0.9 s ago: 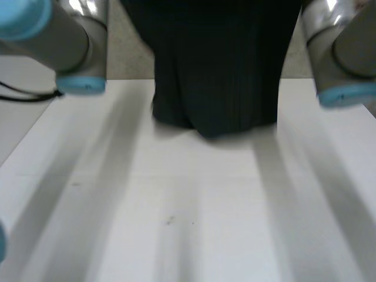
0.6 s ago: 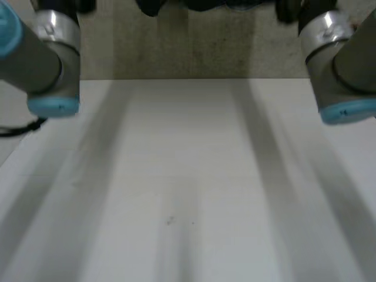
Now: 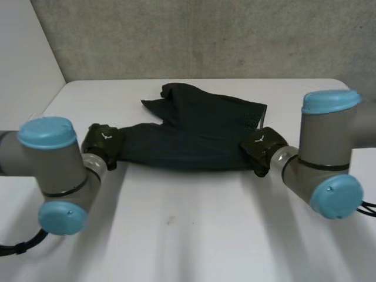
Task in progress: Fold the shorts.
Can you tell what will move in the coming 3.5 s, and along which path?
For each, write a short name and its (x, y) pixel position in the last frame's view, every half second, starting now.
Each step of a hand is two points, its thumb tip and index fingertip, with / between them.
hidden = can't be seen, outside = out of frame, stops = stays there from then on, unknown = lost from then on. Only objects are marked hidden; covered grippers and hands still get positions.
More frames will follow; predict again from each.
black shorts: (192, 132) (196, 189) (196, 192) (196, 189) (192, 184) (190, 183) (189, 182) (198, 164)
left robot hand: (122, 143)/(119, 133) (117, 193)/(119, 179) (152, 141)/(157, 126) (145, 149)/(148, 138) (126, 143)/(131, 126) (143, 180)/(148, 168) (139, 186)/(145, 176) (97, 163)/(106, 144)
right robot hand: (245, 155)/(241, 145) (265, 217)/(260, 209) (265, 221)/(260, 213) (264, 219)/(258, 209) (266, 214)/(260, 204) (258, 199)/(252, 189) (270, 199)/(262, 187) (288, 179)/(279, 166)

